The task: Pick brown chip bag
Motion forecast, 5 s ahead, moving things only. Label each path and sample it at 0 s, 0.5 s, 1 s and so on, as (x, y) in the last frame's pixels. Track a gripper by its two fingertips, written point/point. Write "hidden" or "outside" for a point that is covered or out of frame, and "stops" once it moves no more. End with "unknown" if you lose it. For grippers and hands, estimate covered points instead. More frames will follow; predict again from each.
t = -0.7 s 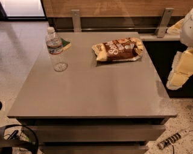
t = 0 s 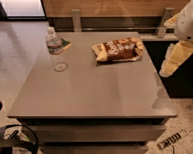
robot gripper: (163, 75)/(164, 24) (146, 65)/(150, 21) (130, 56)/(136, 19) (126, 56)/(133, 21) (123, 56)/(129, 23) (121, 60)/(127, 33) (118, 63)/(124, 41) (118, 60)/(121, 45) (119, 57)/(120, 49) stops

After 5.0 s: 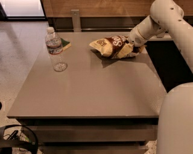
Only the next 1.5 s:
brown chip bag: (118, 47) (117, 45) (117, 43) (116, 42)
robot gripper: (119, 57)/(120, 48) (119, 54)/(120, 46) (119, 52)/(120, 44) (119, 50)/(120, 42)

